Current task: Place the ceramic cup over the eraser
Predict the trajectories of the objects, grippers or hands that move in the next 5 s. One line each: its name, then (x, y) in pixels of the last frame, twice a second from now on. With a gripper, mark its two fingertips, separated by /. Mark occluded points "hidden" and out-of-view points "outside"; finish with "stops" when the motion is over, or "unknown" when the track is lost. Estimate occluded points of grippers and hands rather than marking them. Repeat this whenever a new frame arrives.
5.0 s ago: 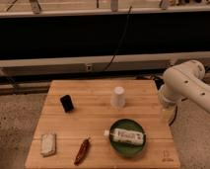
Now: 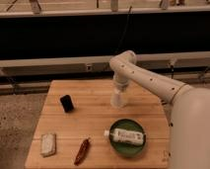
white cup: (118, 98) (118, 98) (118, 98) (118, 98) (118, 98) (118, 98) (117, 98) (116, 99) (115, 99) (115, 100) (114, 100)
robot's right gripper: (123, 104)/(114, 88) (123, 104)/(114, 89) (122, 105)/(113, 90) (122, 105)/(112, 90) (121, 105)/(111, 91) (120, 105)/(110, 91) (120, 105)/(109, 90) (123, 104)/(113, 89) (121, 101)/(116, 93) (116, 97)/(115, 96) (117, 100)/(113, 94)

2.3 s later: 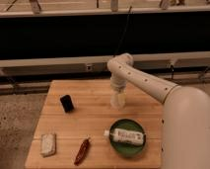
white cup: (118, 98) (117, 98) (117, 99) (116, 99) (115, 100) (114, 100) (111, 100) (106, 99) (102, 97) (97, 96) (92, 95)
robot's right gripper: (120, 105)/(111, 90) (120, 105)/(110, 91) (121, 104)/(111, 90) (123, 103)/(115, 91) (117, 99)/(115, 95) (116, 99)/(114, 96) (117, 101)/(111, 93) (112, 96)/(111, 94) (108, 94)/(107, 93) (100, 91)/(99, 91) (92, 92)/(91, 91)

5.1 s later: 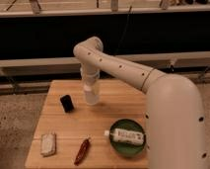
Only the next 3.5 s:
white cup: (91, 95) (90, 91) (77, 87) (70, 91) (65, 95) (67, 99) (68, 101) (69, 101)
robot's right gripper: (91, 92)/(90, 91) (90, 89)/(89, 88) (78, 85)/(77, 84) (68, 85)/(67, 84) (65, 89)/(64, 89) (65, 95)/(64, 94) (71, 100)/(62, 96) (77, 101)/(59, 93)

